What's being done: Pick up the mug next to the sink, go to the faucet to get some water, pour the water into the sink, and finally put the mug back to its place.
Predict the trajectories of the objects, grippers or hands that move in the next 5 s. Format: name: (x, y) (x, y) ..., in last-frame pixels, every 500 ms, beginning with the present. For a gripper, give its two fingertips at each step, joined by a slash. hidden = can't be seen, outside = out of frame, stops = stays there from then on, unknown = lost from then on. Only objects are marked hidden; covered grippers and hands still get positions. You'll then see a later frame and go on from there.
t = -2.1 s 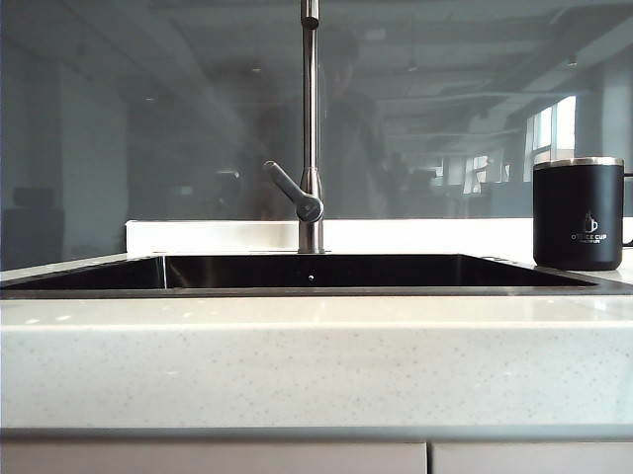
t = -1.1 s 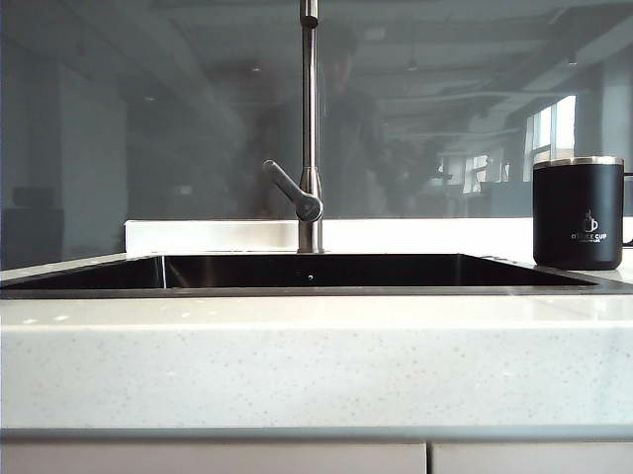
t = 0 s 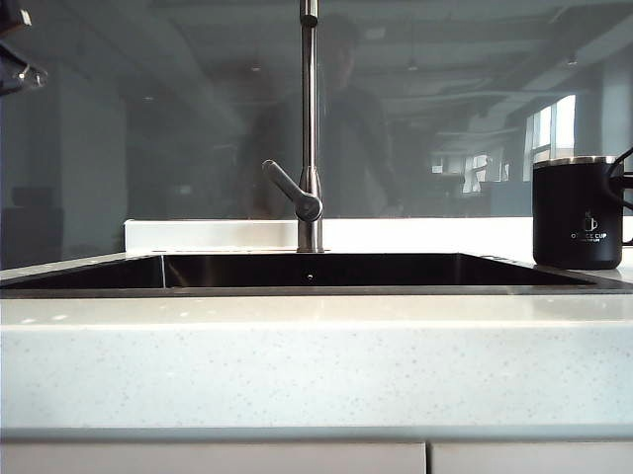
black mug: (581, 213) (583, 211) (588, 208) (493, 135) (375, 101) (328, 89) (322, 68) stops
robot's left gripper: (41, 73)/(43, 72) (49, 90)/(50, 90) (57, 82)/(59, 81) (167, 165)/(190, 154) (251, 167)/(265, 145) (283, 163)/(299, 144) (286, 163)/(301, 144) (284, 168)/(290, 145) (274, 164)/(281, 142) (268, 169)/(282, 155) (268, 170)/(282, 157)
robot's right gripper: outside outside outside (532, 134)/(534, 135) (396, 92)/(398, 93) (359, 89)/(361, 89) (364, 73)/(366, 73) stops

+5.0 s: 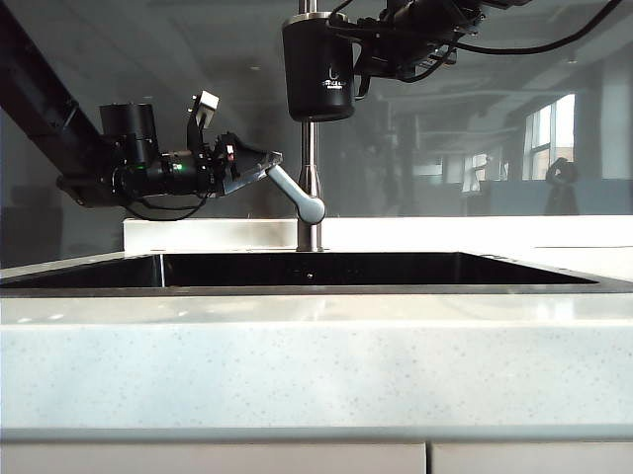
black mug: (321, 67) (321, 68) (321, 70) (321, 74) (367, 119) (428, 99) (433, 71) (427, 70) (429, 61) (425, 64) (428, 93)
robot's left gripper: (268, 170)/(282, 157) (262, 176)/(280, 165) (261, 180)/(280, 170) (250, 172)/(275, 163) (256, 151)/(276, 140) (254, 150)/(273, 140) (254, 150)/(274, 140) (255, 151)/(275, 140) (256, 166)/(276, 153) stops
robot's right gripper: (362, 71)/(364, 71) (362, 71)/(364, 72) (362, 73)/(364, 74) (362, 77)/(364, 77) (385, 94)/(387, 93) (426, 53)/(426, 51) (410, 26)/(410, 24) (402, 30)/(401, 27) (404, 19)/(404, 17) (406, 19)/(406, 17) (439, 73)/(441, 72)

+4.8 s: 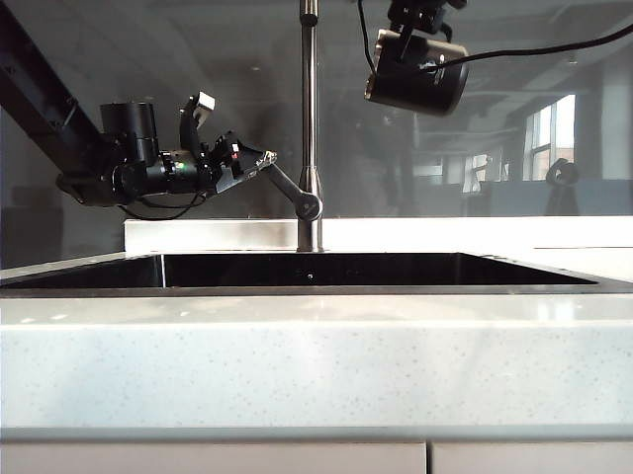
black mug: (417, 72) (442, 119) (528, 163) (563, 187) (569, 202) (564, 209) stops
robot's left gripper: (257, 169)/(276, 155) (257, 169)/(276, 156) (257, 169)/(277, 156) (257, 170)/(276, 155) (257, 169)/(276, 155) (258, 169)/(277, 155) (257, 169)/(276, 155) (257, 169)/(276, 155) (257, 169)/(277, 155) (260, 165)/(277, 151) (276, 120)/(273, 106)
robot's right gripper: (426, 29)/(427, 26) (470, 119)/(472, 119) (585, 153)/(588, 153) (631, 187)/outside (627, 201)/(630, 202) (618, 208)/(621, 209) (613, 208)/(616, 209) (613, 207)/(621, 209) (610, 209)/(628, 212) (631, 196)/outside outside

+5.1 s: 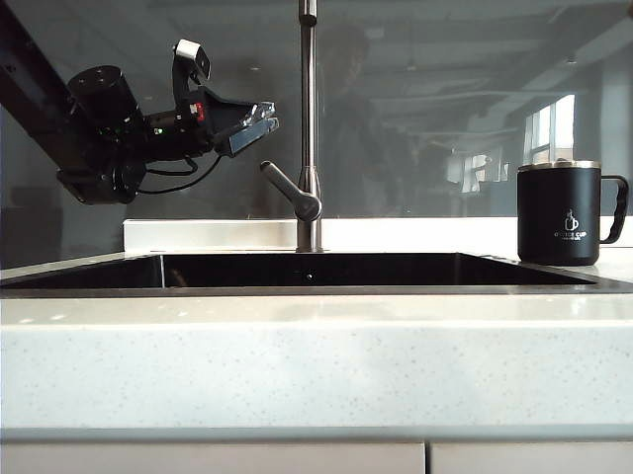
robot's left gripper: (277, 121)/(273, 107) (280, 139)/(276, 118) (280, 143)/(276, 121) stops

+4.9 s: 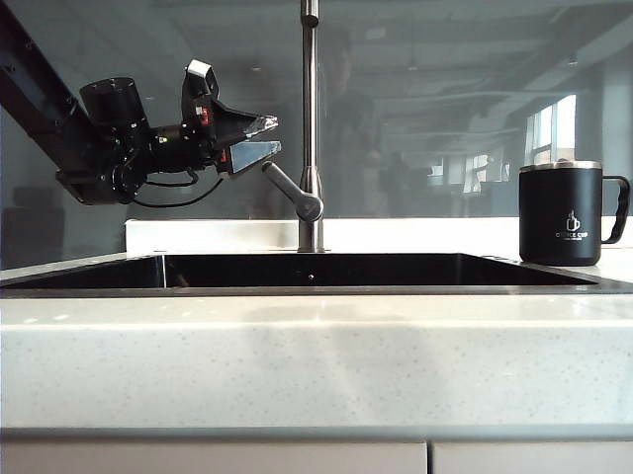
robot's left gripper: (280, 144)/(277, 121) (280, 144)/(277, 121) (274, 132)/(276, 108) (221, 16)/(222, 16) outside outside outside outside outside outside outside

